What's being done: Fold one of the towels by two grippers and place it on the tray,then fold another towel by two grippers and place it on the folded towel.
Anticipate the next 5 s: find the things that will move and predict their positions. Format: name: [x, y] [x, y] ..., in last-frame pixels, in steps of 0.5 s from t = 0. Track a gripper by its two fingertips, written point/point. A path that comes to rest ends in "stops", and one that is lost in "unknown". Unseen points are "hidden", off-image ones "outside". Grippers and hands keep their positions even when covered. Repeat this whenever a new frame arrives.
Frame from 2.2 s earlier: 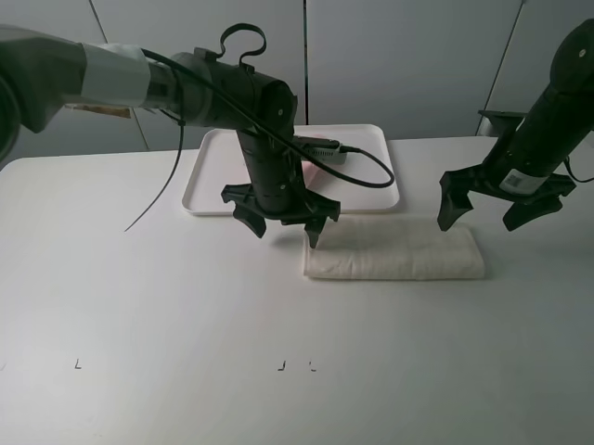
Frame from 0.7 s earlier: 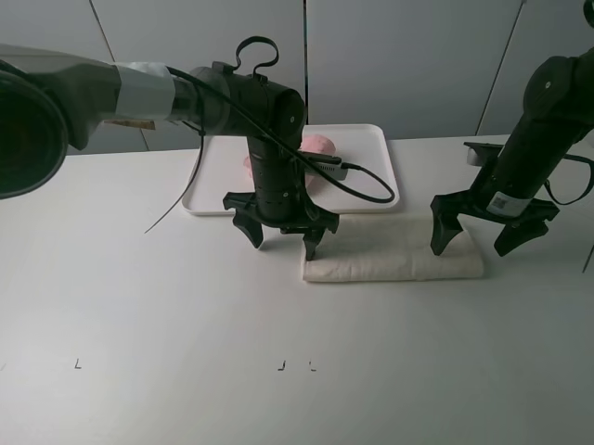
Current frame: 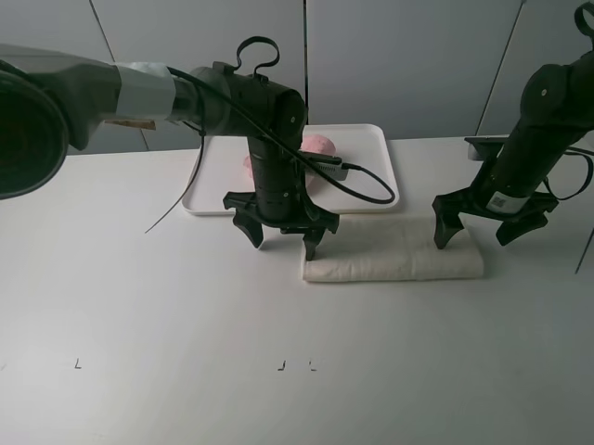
cream towel: [392, 249] [391, 250] [391, 251] [385, 250] [373, 248] [362, 246] [350, 246] [346, 251] [341, 253] stops
left gripper: [258, 248]/[309, 261] [256, 248]/[308, 261] [256, 248]/[308, 261] [256, 249]/[307, 262] [254, 249]/[306, 263] [253, 249]/[304, 264] [251, 251]/[302, 265] [251, 255]/[301, 267] [250, 251]/[300, 262] [256, 208]/[308, 212] [263, 178]/[313, 181]
right gripper: [440, 248]/[502, 245] [437, 254]/[498, 251] [446, 255]/[473, 250] [438, 246]/[445, 243] [409, 227]/[415, 228] [380, 208]/[385, 213] [358, 200]/[363, 206] [344, 216]/[348, 223] [333, 223]/[336, 230] [334, 224]/[336, 231] [319, 199]/[339, 229]

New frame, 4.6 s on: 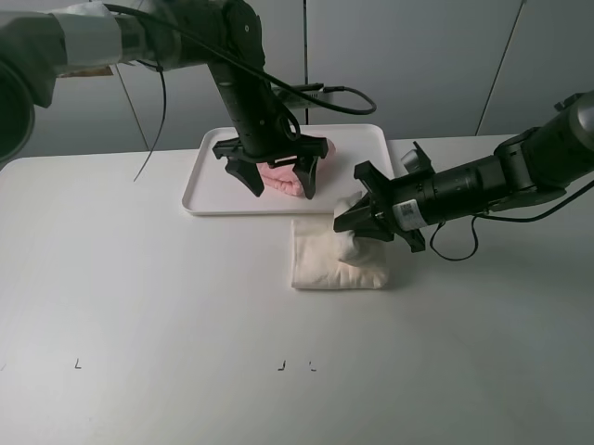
cream towel: [339, 252] [340, 251] [339, 251] [334, 248] [331, 249] [318, 260] [260, 177] [248, 136] [272, 147] stops
left gripper: [258, 196]/[310, 198] [264, 174]/[314, 177] [266, 174]/[316, 177] [267, 176]/[317, 178] [269, 181]/[315, 185] [250, 222]/[245, 218] [232, 208]/[227, 204] [232, 208]/[227, 204] [232, 208]/[227, 204] [230, 213]/[226, 210] [205, 205]/[201, 200]
right gripper: [334, 224]/[336, 231] [322, 196]/[346, 229] [370, 213]/[393, 238] [353, 243]/[361, 250] [352, 245]/[357, 250] [338, 249]/[341, 256] [266, 159]/[269, 166] [261, 119]/[263, 125] [285, 131]/[295, 137] [284, 121]/[327, 127] [335, 98]/[391, 91]

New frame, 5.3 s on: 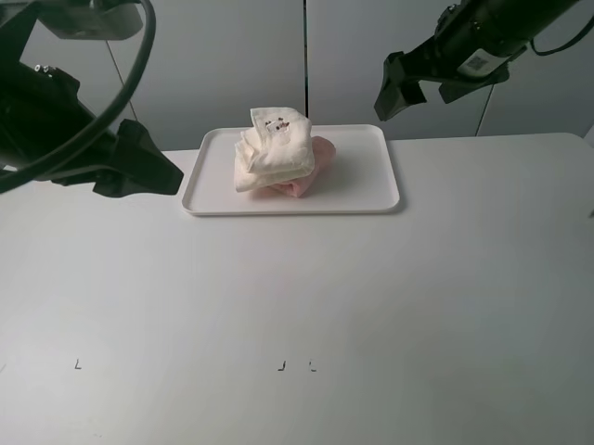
left gripper: [178, 192]/[174, 185] [74, 248]/[71, 245] outside outside outside outside outside outside outside outside outside
right gripper: [381, 118]/[444, 100] [520, 148]/[524, 161] outside outside outside outside outside outside outside outside outside

